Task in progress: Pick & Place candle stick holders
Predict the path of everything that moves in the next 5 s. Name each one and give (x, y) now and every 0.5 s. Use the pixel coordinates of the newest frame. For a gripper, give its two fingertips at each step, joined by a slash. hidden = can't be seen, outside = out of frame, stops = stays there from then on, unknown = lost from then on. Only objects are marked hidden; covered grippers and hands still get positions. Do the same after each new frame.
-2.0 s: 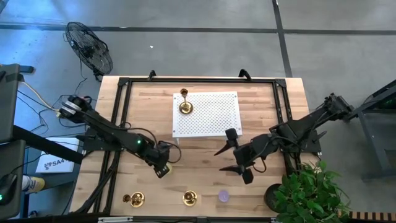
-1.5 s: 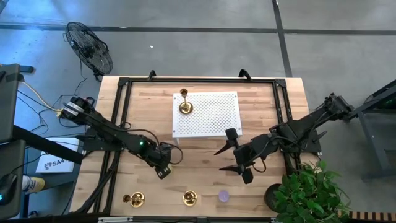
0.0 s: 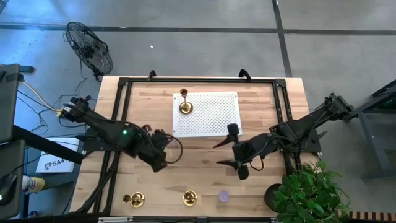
pale yellow candle: hidden (181, 146) (194, 143) (196, 143) (197, 144) stops
robot's left gripper: (163, 147)/(163, 147) (179, 140)/(179, 140) (193, 135)/(193, 135) (196, 136)/(196, 136) (198, 136)/(198, 136) (200, 136)/(200, 136) stops
robot's right gripper: (216, 162)/(213, 148) (213, 158)/(210, 144) (204, 155)/(202, 142) (203, 149)/(203, 136) (203, 151)/(203, 138) (203, 150)/(202, 137) (203, 149)/(202, 138) (204, 147)/(204, 139) (205, 141)/(205, 140) (207, 152)/(207, 138) (203, 154)/(203, 139)

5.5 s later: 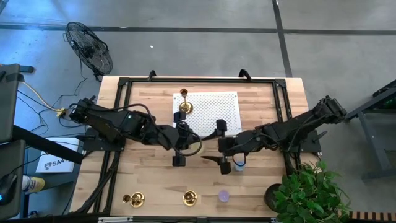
pale yellow candle: (196, 147) (196, 147) (196, 148) (196, 148) (196, 148) (197, 149) (197, 149) (199, 146) (209, 131) (221, 110) (219, 100)
robot's left gripper: (200, 139)/(200, 139) (200, 139)/(200, 139) (199, 139)/(199, 139) (199, 139)/(199, 140) (199, 138)/(199, 139) (200, 140)/(200, 140) (201, 137)/(201, 143) (203, 133)/(203, 141) (182, 121)/(184, 129) (172, 124)/(174, 130) (170, 126)/(173, 133)
robot's right gripper: (201, 156)/(200, 141) (197, 156)/(195, 141) (195, 157)/(193, 142) (194, 155)/(193, 143) (194, 155)/(193, 143) (194, 155)/(193, 143) (194, 154)/(193, 142) (194, 154)/(193, 141) (204, 133)/(207, 122) (214, 110)/(220, 100) (214, 99)/(219, 91)

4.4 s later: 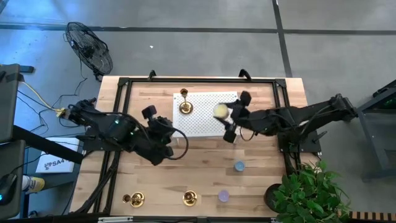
pale yellow candle: (221, 112) (219, 102) (219, 96) (220, 96) (223, 97) (226, 97) (226, 99) (226, 100) (225, 102) stops
robot's right gripper: (214, 115)/(219, 104) (214, 101)/(220, 92) (209, 100)/(214, 93) (211, 100)/(216, 93) (217, 97)/(223, 91) (220, 99)/(226, 93) (220, 102)/(225, 96) (220, 104)/(225, 98) (218, 107)/(223, 100) stops

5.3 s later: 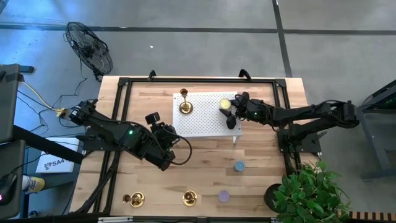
robot's right gripper: (220, 109)/(225, 102) (220, 110)/(225, 103) (220, 110)/(225, 102) (219, 112)/(224, 104) (218, 112)/(223, 103) (219, 112)/(224, 104) (219, 115)/(225, 106) (219, 119)/(225, 109) (224, 118)/(230, 108) (231, 125)/(236, 113) (236, 144)/(237, 131)

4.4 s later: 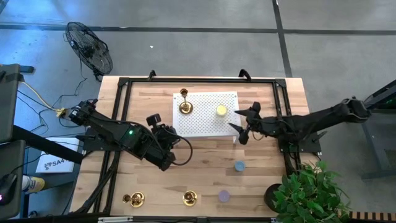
robot's left gripper: (172, 130)/(175, 137) (173, 132)/(175, 138) (173, 133)/(176, 140) (172, 138)/(175, 144) (173, 162)/(174, 168) (173, 180)/(172, 187) (185, 186)/(186, 193) (183, 191)/(184, 198) (185, 192)/(185, 200) stops
robot's right gripper: (229, 123)/(234, 112) (235, 138)/(238, 125) (239, 154)/(238, 140) (232, 166)/(230, 152) (232, 168)/(229, 154) (233, 169)/(229, 155) (234, 172)/(229, 158) stops

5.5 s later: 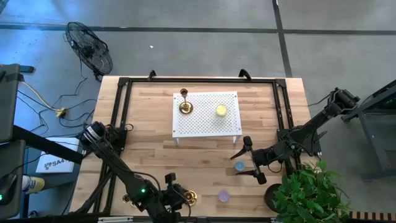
brass candlestick holder: (189, 198) (189, 198) (189, 197) (190, 191) (192, 176) (197, 160) (203, 141) (203, 122) (203, 115) (203, 111) (204, 110)
robot's left gripper: (188, 192)/(189, 199) (190, 194)/(190, 199) (191, 195)/(191, 196) (192, 191)/(192, 191) (191, 179)/(191, 180) (198, 160)/(198, 160) (205, 142)/(206, 142) (207, 119)/(207, 119) (204, 110)/(205, 111) stops

